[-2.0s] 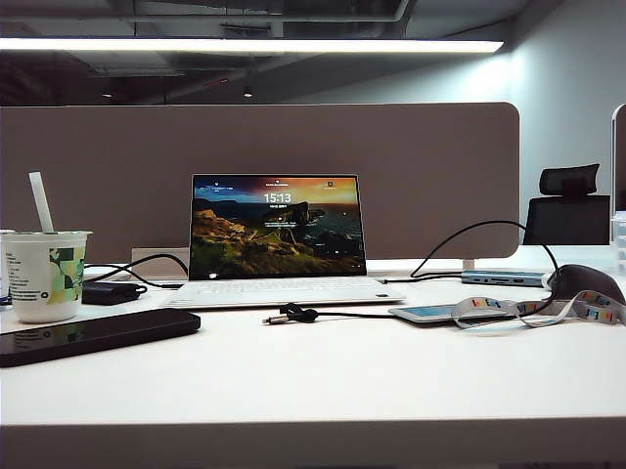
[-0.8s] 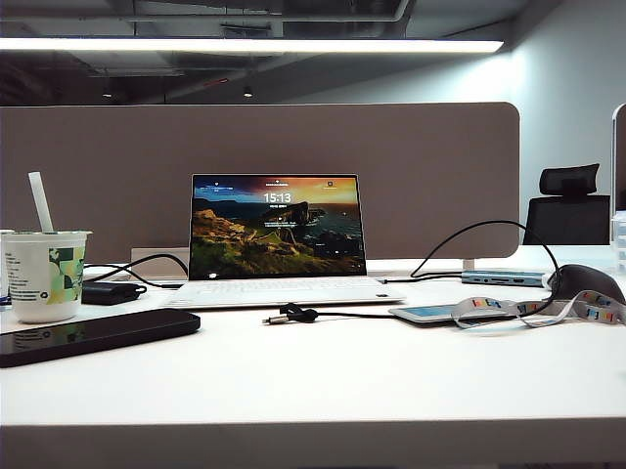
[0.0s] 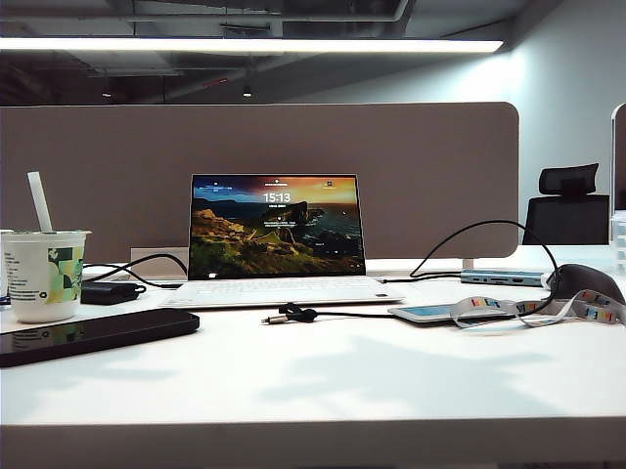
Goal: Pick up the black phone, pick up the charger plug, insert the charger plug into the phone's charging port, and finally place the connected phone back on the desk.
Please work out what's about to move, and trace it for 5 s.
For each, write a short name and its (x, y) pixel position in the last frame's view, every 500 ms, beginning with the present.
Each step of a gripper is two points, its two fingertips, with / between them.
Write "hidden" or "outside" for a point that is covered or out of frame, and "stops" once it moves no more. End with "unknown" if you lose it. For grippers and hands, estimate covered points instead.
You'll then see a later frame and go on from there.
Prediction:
black phone: (86, 336) (86, 336) (86, 336) (86, 336) (86, 336) (86, 336) (86, 336) (86, 336) (120, 342) (153, 347) (167, 350)
robot's left gripper: outside (29, 100)/(34, 98) (27, 199)/(63, 184) (47, 283)/(88, 267) (70, 312)/(111, 307) (95, 322)/(133, 305) (79, 317)/(113, 308) (51, 309)/(55, 310) (95, 330)/(99, 329) (130, 330)/(134, 329) (156, 325)/(160, 324)
robot's right gripper: outside outside outside (241, 85)/(245, 88) (248, 99)/(252, 102) (249, 101)/(254, 104) (249, 133)/(253, 136) (238, 222)/(242, 224) (237, 270)/(241, 271) (196, 290)/(200, 291) (192, 349)/(196, 349)

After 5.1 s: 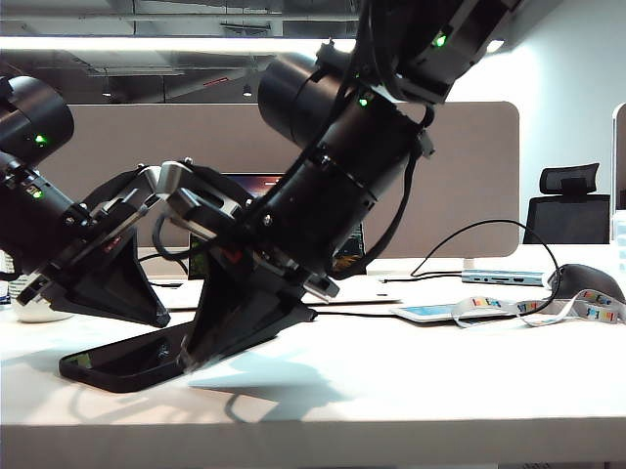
robot's left gripper: (161, 324)/(164, 322) (140, 327)/(144, 327) (141, 334)/(145, 333) (142, 338)/(145, 337) (140, 342)/(144, 341) (130, 339)/(134, 338) (125, 273)/(129, 272) (130, 238)/(134, 235) (105, 289)/(110, 285) (116, 367)/(122, 364) (113, 379)/(119, 376)
robot's right gripper: (186, 363)/(190, 364) (162, 378)/(167, 378) (142, 362)/(147, 363) (177, 383)/(181, 383) (129, 396)/(133, 396) (111, 373)/(115, 373) (219, 252)/(222, 253) (246, 252)/(249, 252) (237, 300)/(240, 300) (239, 306)/(241, 306) (241, 318)/(244, 318)

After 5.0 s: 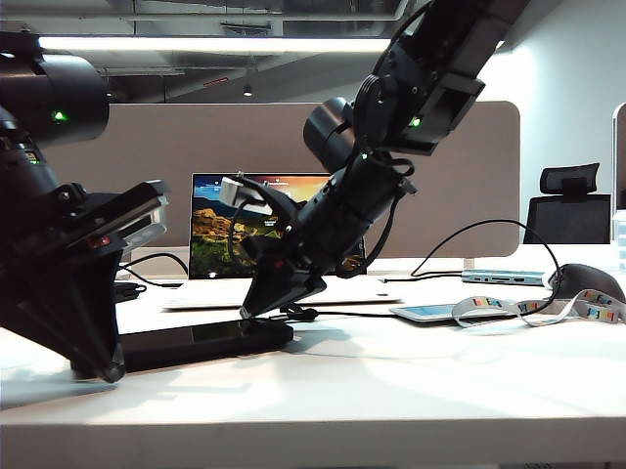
robot's left gripper: (114, 378)/(121, 375) (103, 379)/(109, 377) (108, 367)/(114, 365) (125, 335)/(131, 333) (128, 311)/(134, 309) (101, 261)/(174, 208) (80, 312)/(172, 240) (77, 368)/(164, 278) (115, 372)/(188, 278) (125, 372)/(194, 277) (128, 369)/(195, 275)
robot's right gripper: (241, 317)/(244, 317) (230, 329)/(232, 329) (242, 335)/(244, 335) (256, 346)/(259, 346) (265, 328)/(267, 328) (276, 280)/(279, 281) (271, 271)/(273, 272) (265, 266)/(267, 267) (260, 284)/(262, 284) (262, 331)/(265, 331) (228, 339)/(230, 339)

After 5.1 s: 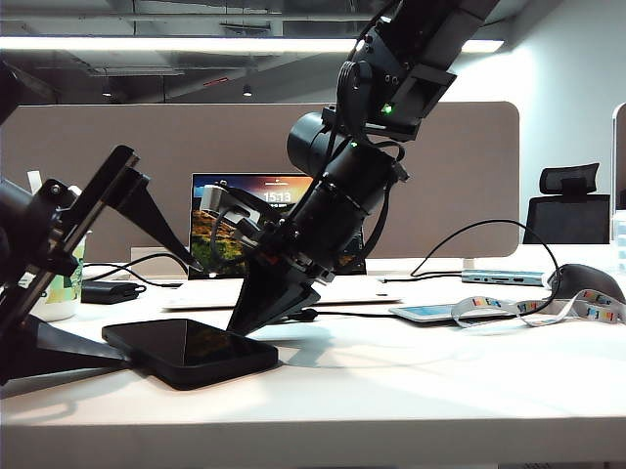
black phone: (189, 353) (152, 350) (137, 349) (141, 345) (166, 287) (191, 197) (187, 96) (157, 19) (138, 1) (131, 12) (128, 13)
robot's left gripper: (128, 368)/(195, 274) (130, 367)/(196, 272) (130, 366)/(194, 275) (150, 339)/(157, 329) (164, 311)/(170, 302) (215, 194)/(220, 188) (201, 96)/(206, 94) outside outside outside outside
robot's right gripper: (225, 339)/(228, 340) (185, 344)/(187, 345) (186, 344)/(188, 345) (191, 343)/(193, 344) (236, 298)/(238, 299) (332, 193)/(334, 194) (338, 187)/(340, 188) (323, 177)/(326, 180) (298, 199)/(323, 228) (271, 206)/(293, 234) (258, 238)/(276, 265)

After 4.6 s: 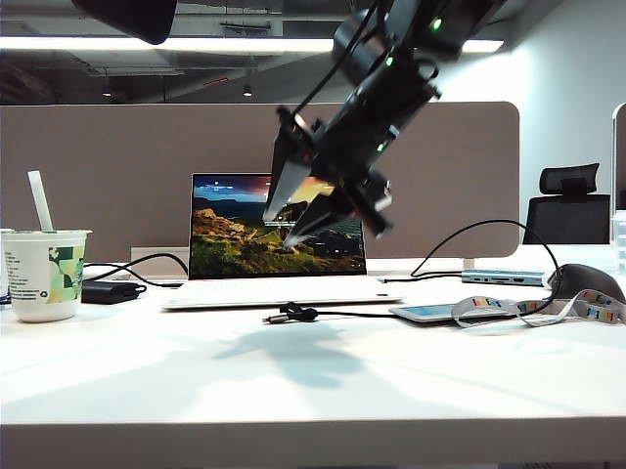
black phone: (129, 15) (128, 13) (127, 12) (127, 12) (127, 13) (125, 13) (122, 15) (121, 14) (119, 17) (126, 19) (147, 21)
charger plug with black cable: (278, 320) (278, 320) (278, 320) (278, 320) (278, 320) (278, 320) (276, 320) (287, 317) (303, 237) (312, 100) hidden
ID badge with lanyard: (450, 313) (450, 313) (450, 313) (450, 313) (450, 313) (450, 313) (450, 313) (449, 311) (451, 291) (453, 293) (456, 295)
robot's right gripper: (267, 218)/(286, 246) (254, 240)/(272, 266) (259, 254)/(277, 278) (257, 290)/(276, 313) (270, 298)/(289, 320) (270, 304)/(288, 326) (278, 321)/(285, 329) (278, 323)/(282, 327) (303, 234)/(307, 238) (309, 84)/(313, 89) (312, 7)/(315, 13)

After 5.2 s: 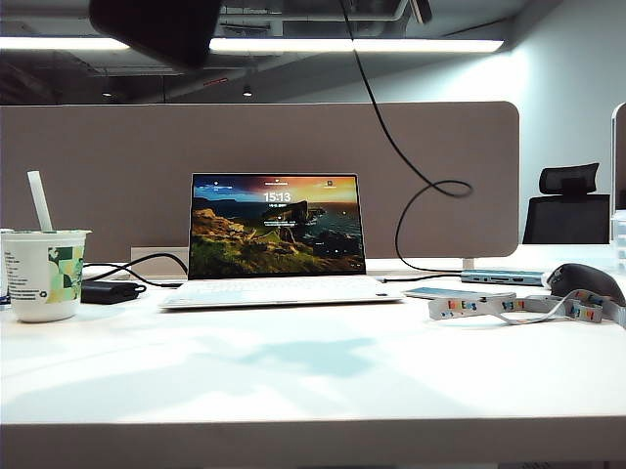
black phone: (158, 21) (193, 21) (216, 15) (240, 3) hidden hidden hidden hidden hidden hidden hidden

